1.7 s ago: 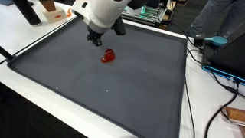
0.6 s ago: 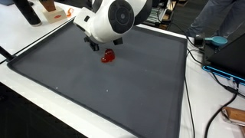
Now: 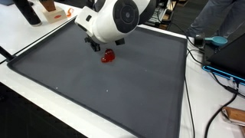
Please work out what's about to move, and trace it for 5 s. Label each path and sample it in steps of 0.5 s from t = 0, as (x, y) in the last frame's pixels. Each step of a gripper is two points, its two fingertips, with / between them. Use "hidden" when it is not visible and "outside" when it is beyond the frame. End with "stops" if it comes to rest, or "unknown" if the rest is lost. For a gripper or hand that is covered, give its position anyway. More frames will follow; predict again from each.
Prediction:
thin wooden stick: hidden hidden hidden hidden (96, 38) (100, 37) (105, 36) (109, 37) (109, 41) (110, 45) (110, 48)
gripper: (88, 39)/(89, 41) (89, 39)/(89, 41) (89, 38)/(90, 40) (90, 34)/(91, 37) (94, 33)/(96, 35) (98, 29)/(100, 30) (101, 28)/(104, 29) (105, 31)/(107, 31) (107, 36)/(109, 36) (107, 40)/(110, 40) (106, 42)/(109, 42)

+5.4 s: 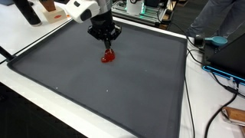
thin wooden stick: (111, 51) (111, 52) (111, 52) (111, 51) (111, 49) (108, 44) (105, 40) (98, 41) (93, 44) (89, 47) (89, 49)
gripper: (107, 44)/(109, 45) (107, 47)/(110, 47) (108, 48)/(110, 48) (108, 47)/(110, 47) (107, 42)/(110, 42) (105, 35)/(108, 35) (102, 32)/(105, 33) (97, 33)/(99, 35) (94, 38)/(95, 40) (90, 42)/(92, 44) (91, 46)/(92, 48)

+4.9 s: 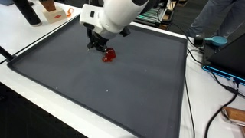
thin wooden stick: (89, 49) (90, 51) (90, 51) (91, 50) (93, 48) (97, 45) (103, 41) (111, 38) (120, 43) (123, 48) (121, 54)
gripper: (90, 45)/(92, 47) (92, 46)/(93, 48) (92, 46)/(94, 48) (93, 46)/(94, 48) (94, 44)/(96, 46) (97, 40)/(99, 41) (100, 35)/(103, 36) (106, 30)/(109, 30) (114, 37)/(117, 37) (117, 44)/(120, 43) (115, 49)/(117, 49)

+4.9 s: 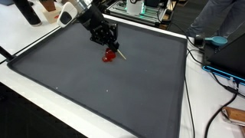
thin wooden stick: (121, 54) (121, 55) (122, 55) (125, 56) (128, 58) (129, 61) (127, 62) (126, 62) (123, 59) (118, 47) (113, 36)
gripper: (115, 49)/(117, 48) (115, 50)/(117, 49) (116, 50)/(118, 50) (119, 51)/(121, 50) (122, 53)/(124, 53) (124, 55)/(126, 55) (122, 57)/(124, 57) (120, 57)/(122, 57) (118, 54)/(119, 54) (112, 40)/(114, 40) (107, 28)/(110, 28)

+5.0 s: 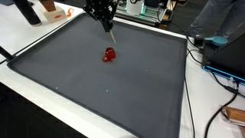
thin wooden stick: (113, 36) (108, 32) (107, 31) (106, 33) (105, 37) (106, 41) (106, 43) (107, 45) (108, 47) stops
gripper: (107, 28)/(110, 28) (103, 24)/(106, 24) (102, 22)/(105, 22) (102, 25)/(105, 25) (100, 30)/(103, 30) (101, 34)/(103, 34) (102, 37)/(104, 36) (102, 39)/(104, 39) (103, 42)/(105, 42) stops

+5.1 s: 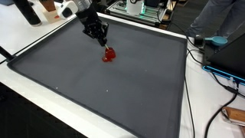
thin wooden stick: (108, 48) (106, 48) (103, 45) (104, 41) (105, 37) (105, 34) (102, 36) (99, 39) (96, 41) (94, 42) (91, 44)
gripper: (103, 43)/(105, 43) (102, 43)/(104, 42) (98, 38)/(100, 38) (95, 30)/(97, 31) (97, 27)/(100, 27) (103, 26)/(105, 27) (100, 28)/(102, 30) (98, 33)/(100, 35) (98, 36)/(100, 38) (95, 38)/(96, 40) (92, 40)/(93, 42)

